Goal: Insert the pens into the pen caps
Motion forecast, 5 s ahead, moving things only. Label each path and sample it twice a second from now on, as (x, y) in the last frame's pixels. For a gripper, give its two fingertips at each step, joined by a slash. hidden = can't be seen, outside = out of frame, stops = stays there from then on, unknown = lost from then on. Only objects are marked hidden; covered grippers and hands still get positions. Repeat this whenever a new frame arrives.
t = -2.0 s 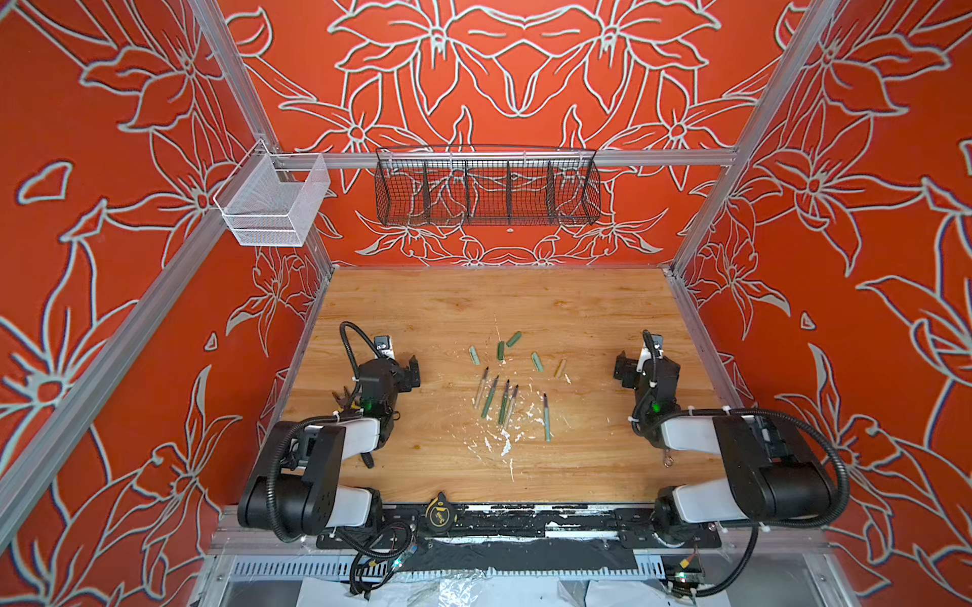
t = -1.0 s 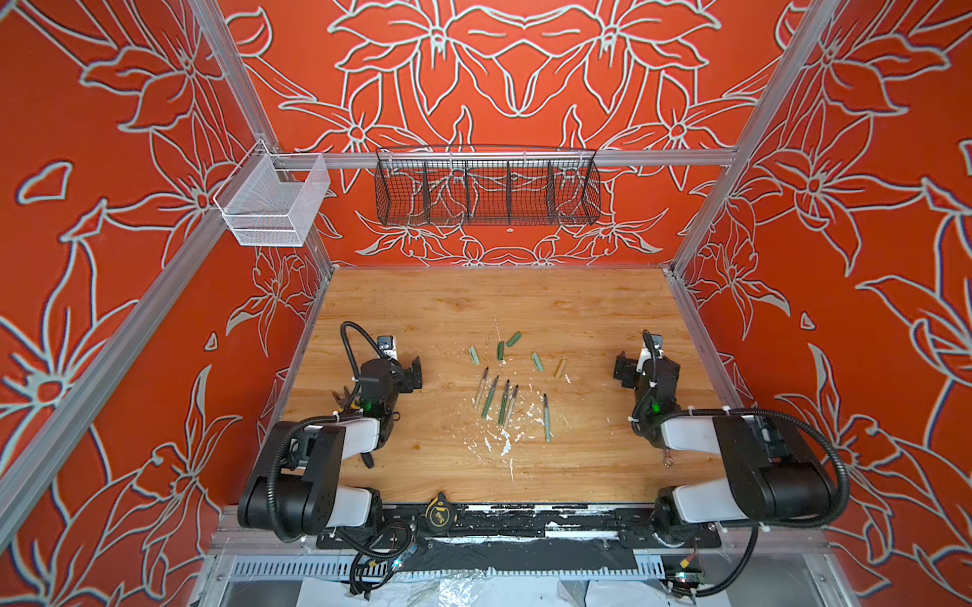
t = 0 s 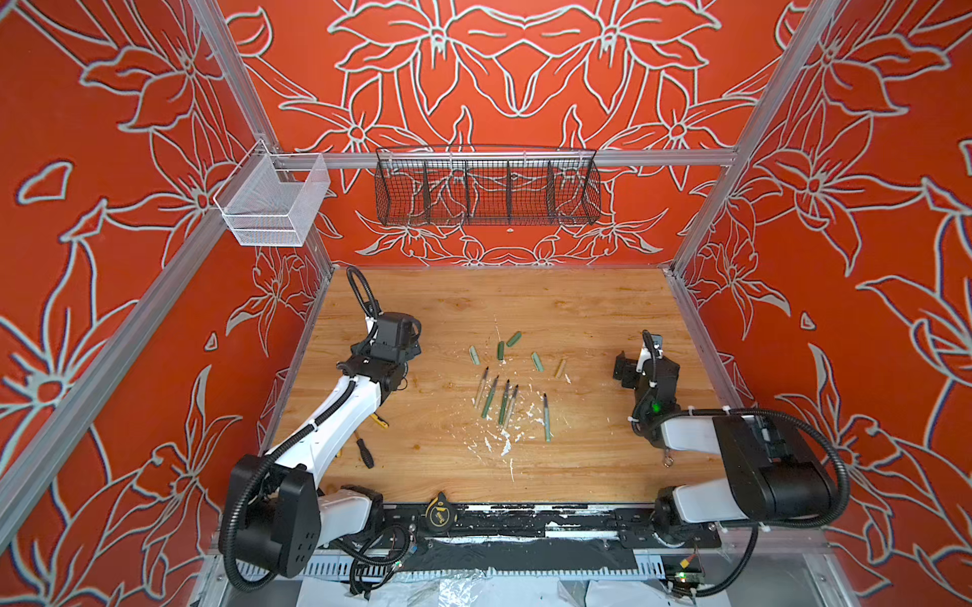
light green pen: (547, 417) (547, 417) (547, 417) (547, 418) (548, 418) (548, 419) (548, 415) (539, 406) (534, 384) (534, 379) (518, 375)
left gripper: (418, 352)/(416, 335) (445, 364)/(443, 342) (458, 376)/(457, 349) (460, 381)/(460, 354) (460, 381)/(461, 354) (460, 381)/(462, 354) (475, 397)/(480, 369) (512, 409)/(498, 390) (540, 411)/(523, 393) (545, 404)/(538, 396) (528, 393)/(523, 389)
right gripper: (617, 372)/(621, 354) (614, 366)/(618, 346) (593, 375)/(594, 351) (559, 404)/(557, 382) (550, 405)/(553, 392) (540, 406)/(549, 402) (540, 405)/(549, 402) (531, 388)/(536, 383) (528, 374)/(533, 369) (531, 371)/(535, 365) (533, 365)/(546, 360)

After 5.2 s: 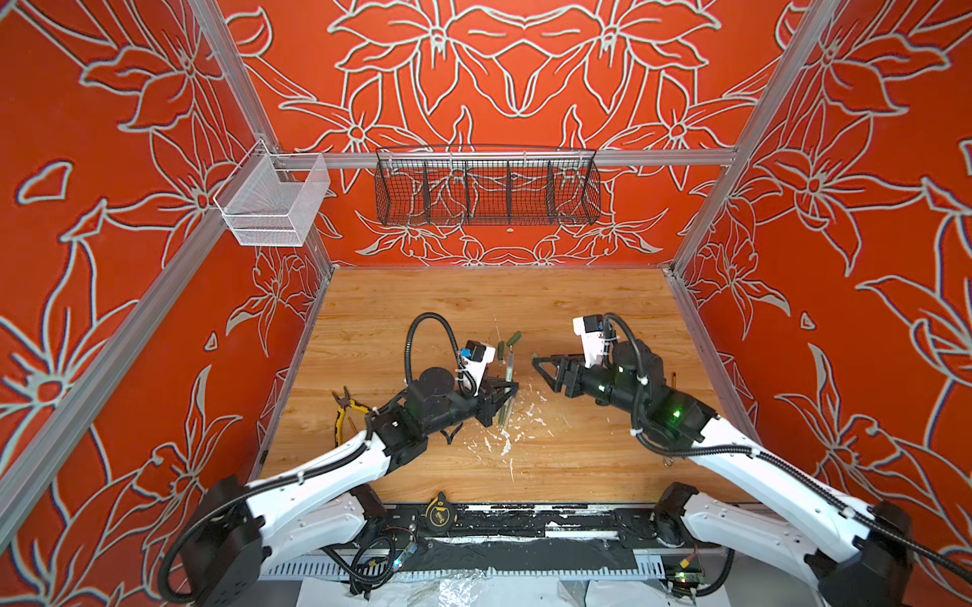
light green pen: (509, 373) (469, 382) (470, 389) (472, 392) (478, 393) (484, 395) (491, 396) (506, 407) (514, 411) (509, 404) (506, 399)
tan pen cap: hidden (559, 367) (559, 367) (559, 367) (557, 369) (555, 370) (553, 372) (550, 360) (536, 358) (523, 362) (517, 366)
left gripper: (518, 388)/(513, 384) (477, 401)/(471, 396) (477, 407)/(471, 402) (478, 408)/(472, 404) (485, 409)/(479, 405) (492, 410)/(485, 406) (498, 411)/(492, 407) (512, 425)/(506, 420) (519, 429)/(513, 424) (514, 421)/(508, 416) (511, 416)/(505, 411)
right gripper: (533, 363)/(551, 358) (550, 360)/(563, 355) (555, 362)/(569, 362) (556, 364)/(566, 364) (553, 364)/(563, 364) (551, 364)/(559, 363) (548, 364)/(556, 363) (547, 349)/(552, 345) (534, 346)/(538, 341) (523, 349)/(527, 345) (516, 353)/(521, 349)

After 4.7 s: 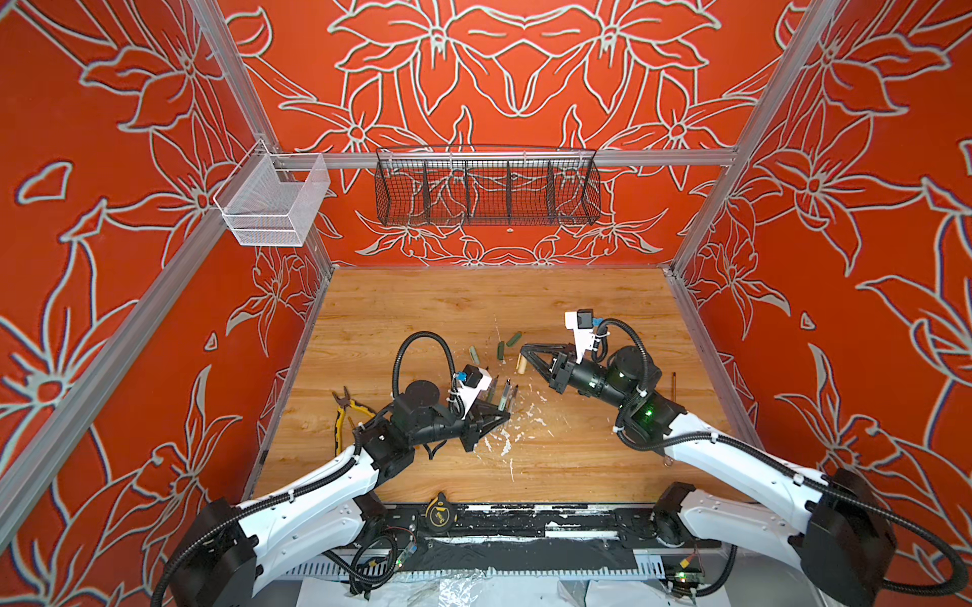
tan pen cap: (521, 364) (515, 367) (511, 368) (510, 365) (508, 367) (504, 371) (502, 373) (501, 373) (498, 379) stops
right gripper: (521, 351)/(525, 346) (513, 355)/(518, 351) (510, 358)/(514, 353) (509, 352)/(513, 348) (505, 353)/(510, 348) (502, 357)/(506, 353) (499, 359)/(505, 355) (498, 359)/(504, 354) (496, 365)/(501, 361) stops

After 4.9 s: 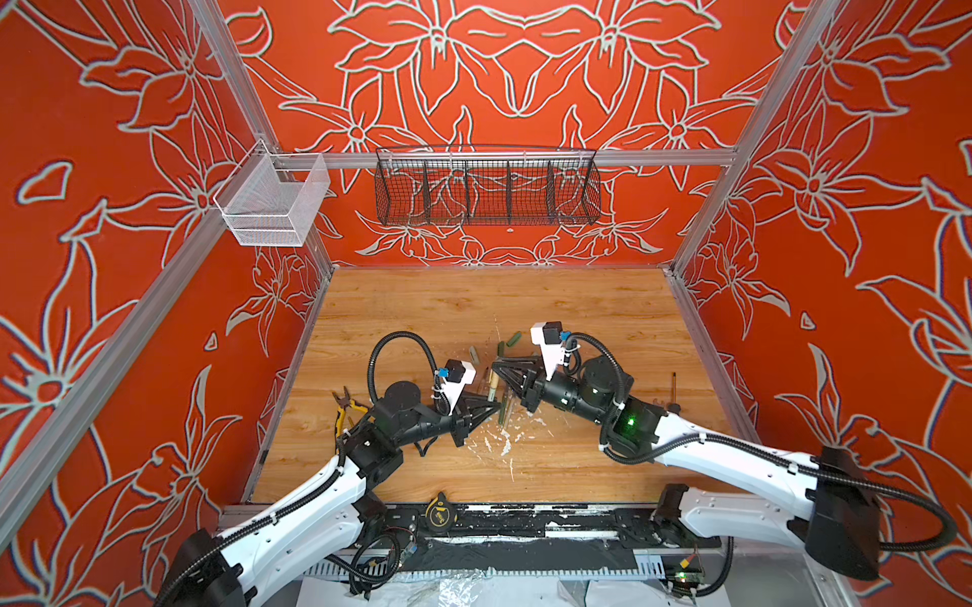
light green pen: (492, 390) (494, 395) (498, 402) (500, 401) (497, 397) (496, 395) (495, 386) (495, 402) (530, 392) (586, 359) (615, 351)
tan pen cap: (494, 379) (497, 384) (501, 392) (504, 389) (502, 385) (500, 382) (500, 373) (501, 386) (533, 374) (585, 344) (611, 337)
left gripper: (501, 407)/(495, 402) (502, 413)/(496, 407) (506, 420)/(500, 414) (507, 420)/(501, 416) (505, 416)/(499, 411) (502, 416)/(496, 410) (500, 409)/(494, 402) (499, 394)/(492, 370) (490, 399)/(479, 354) (472, 429)/(458, 378) (468, 442)/(454, 390)
right gripper: (491, 366)/(497, 361) (493, 372)/(505, 359) (484, 375)/(498, 358) (488, 376)/(497, 367) (488, 372)/(495, 365) (488, 371)/(495, 363) (488, 362)/(496, 354) (489, 368)/(497, 362) (524, 357)/(531, 353) (578, 335)/(588, 335) (603, 331)/(612, 331)

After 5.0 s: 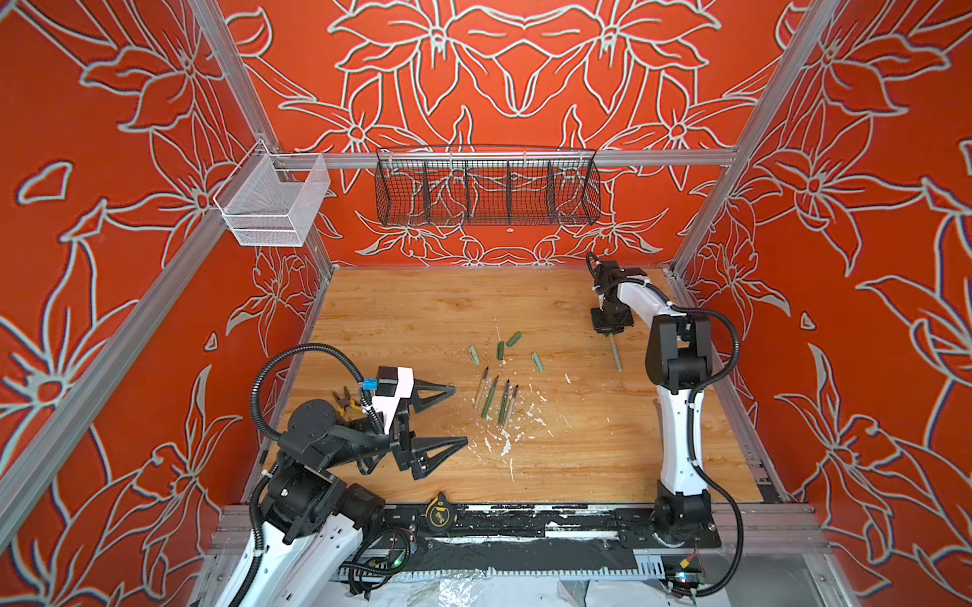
light green pen: (615, 351) (632, 352) (640, 352) stops
tan pen cap: (611, 337) (625, 337) (633, 337) stops
beige pen: (512, 404) (512, 404) (512, 404) (512, 404) (512, 404) (512, 404) (512, 404) (512, 404) (512, 404) (524, 391) (522, 386)
left gripper: (468, 442)/(454, 390) (470, 439)/(458, 390) (472, 436)/(460, 388) (472, 430)/(458, 384) (472, 428)/(457, 383) (472, 429)/(457, 383) (472, 429)/(457, 384) (475, 426)/(460, 385) (479, 420)/(464, 387) (500, 421)/(482, 393) (518, 415)/(499, 391)
right gripper: (603, 331)/(612, 331) (613, 330)/(627, 329) (588, 334)/(593, 320) (531, 378)/(529, 356) (508, 401)/(508, 383) (507, 405)/(512, 393) (506, 409)/(517, 403) (507, 410)/(518, 407) (509, 410)/(518, 408) (520, 386)/(526, 382) (516, 382)/(522, 378)

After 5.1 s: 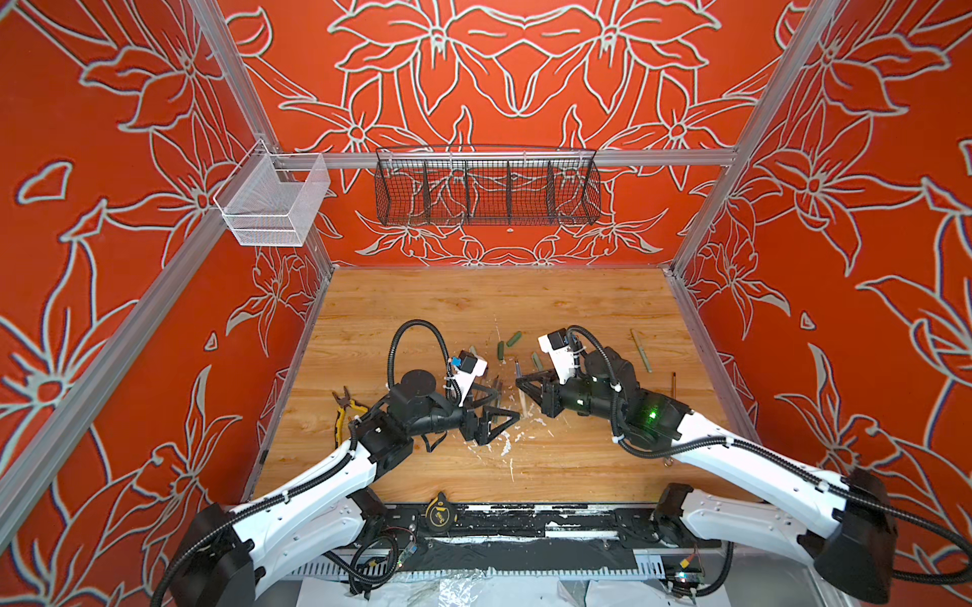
beige pen: (521, 385) (507, 381) (501, 370) (477, 357) (463, 384) (460, 395) (466, 394) (471, 393) (479, 395) (490, 400) (505, 406)
left gripper: (521, 413)/(503, 390) (525, 401)/(515, 395) (513, 395)/(507, 389) (488, 379)/(481, 375) (472, 405)/(466, 401) (469, 414)/(463, 410) (475, 414)/(469, 409) (480, 413)/(474, 409) (487, 416)/(481, 411) (496, 422)/(491, 418) (515, 426)/(509, 421)
right gripper: (515, 382)/(521, 378) (503, 379)/(509, 375) (501, 381)/(509, 372) (525, 348)/(541, 340) (528, 366)/(539, 360) (533, 363)/(542, 360) (534, 363)/(543, 360) (536, 363)/(543, 361) (538, 364)/(545, 363) (538, 365)/(546, 362) (528, 363)/(536, 359)

